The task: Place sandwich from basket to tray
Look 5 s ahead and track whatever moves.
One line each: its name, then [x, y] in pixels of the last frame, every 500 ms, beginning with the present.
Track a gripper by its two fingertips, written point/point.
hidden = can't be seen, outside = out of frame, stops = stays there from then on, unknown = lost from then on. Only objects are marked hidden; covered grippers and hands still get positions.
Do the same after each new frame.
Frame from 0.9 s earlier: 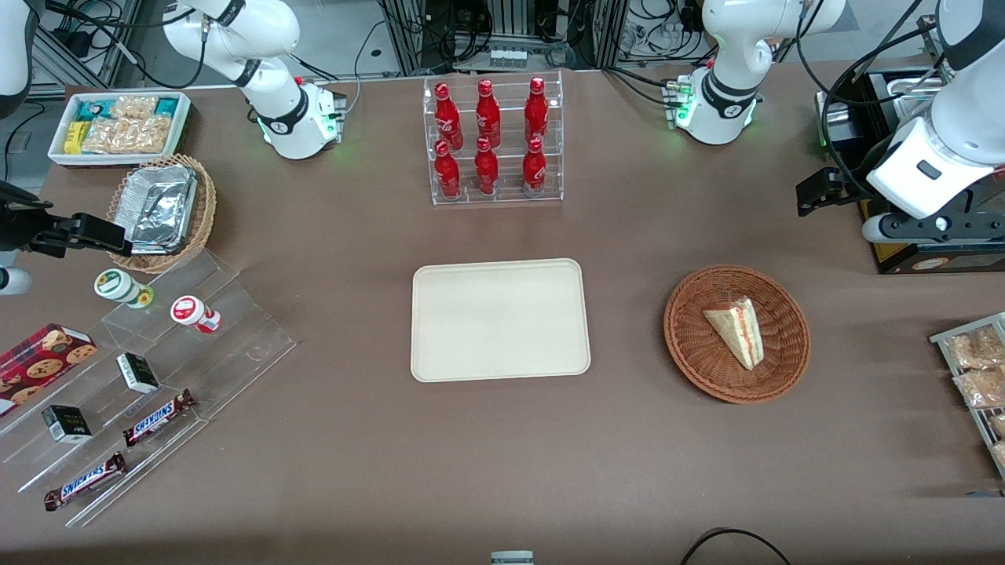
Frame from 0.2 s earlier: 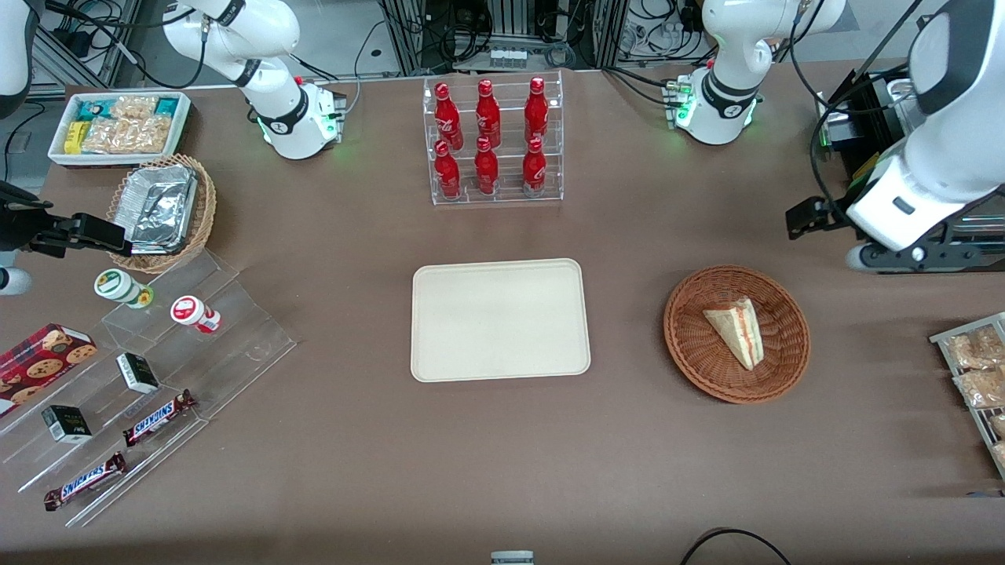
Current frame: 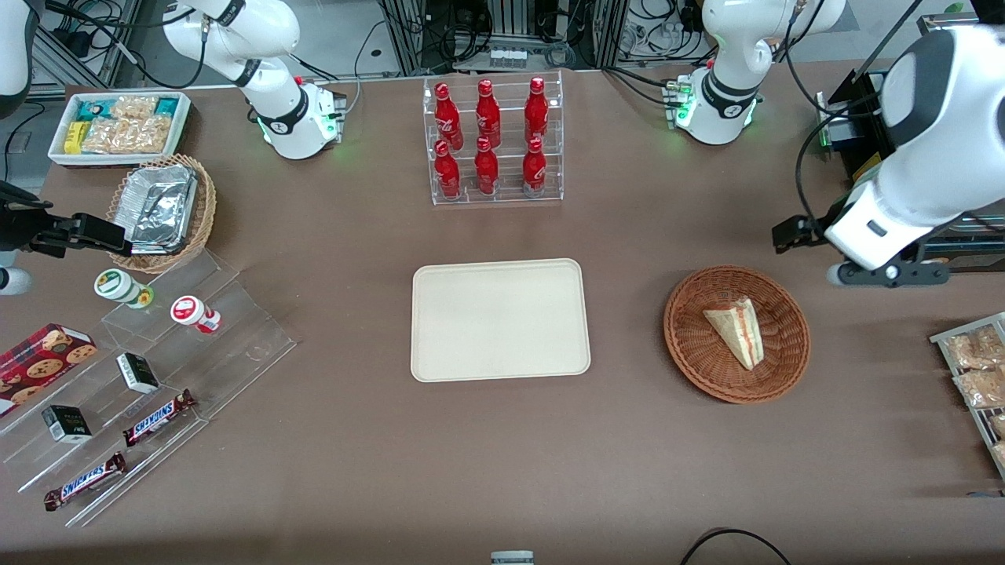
wrapped triangular sandwich: [736, 331] [736, 331] [736, 331] [736, 331] [736, 331] [736, 331] [723, 329] [708, 326] [687, 323] [611, 320] [536, 316]
gripper: [781, 247]/[839, 246] [754, 273]/[807, 273] [738, 293]/[786, 291] [734, 314]/[773, 296] [730, 322]/[763, 298] [722, 324]/[755, 301] [728, 322]/[746, 309] [744, 317]/[752, 312] [683, 304]/[690, 301] [590, 294]/[597, 293] [523, 289]/[530, 288]

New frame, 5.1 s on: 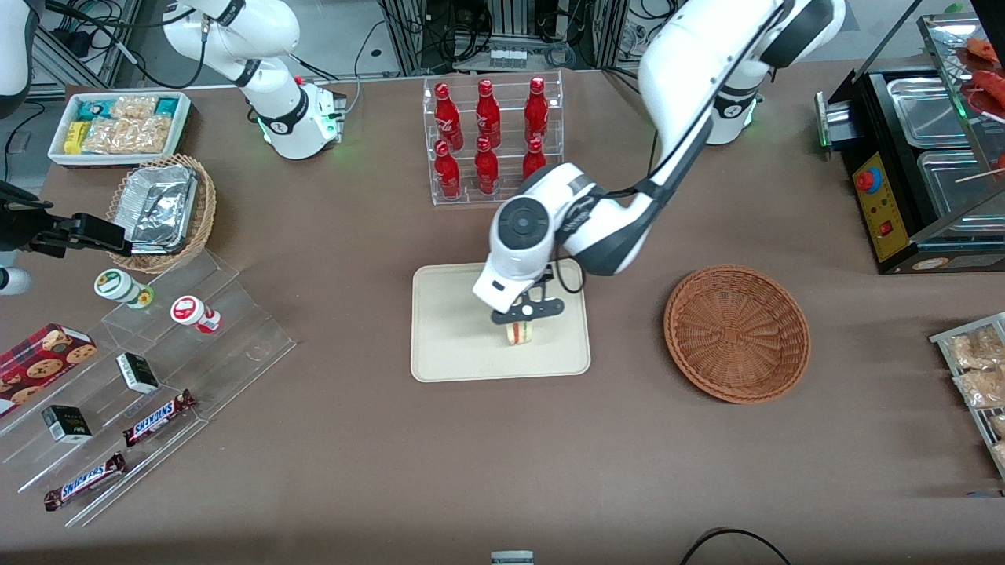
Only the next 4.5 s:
gripper: [513, 290]/[520, 289] [495, 298]/[501, 297] [496, 301]/[502, 299] [481, 302]/[507, 295] [465, 304]/[509, 293] [480, 301]/[527, 292] [544, 303]/[596, 296] [615, 298]/[669, 296] [700, 272]/[757, 276] [769, 223]/[829, 231]

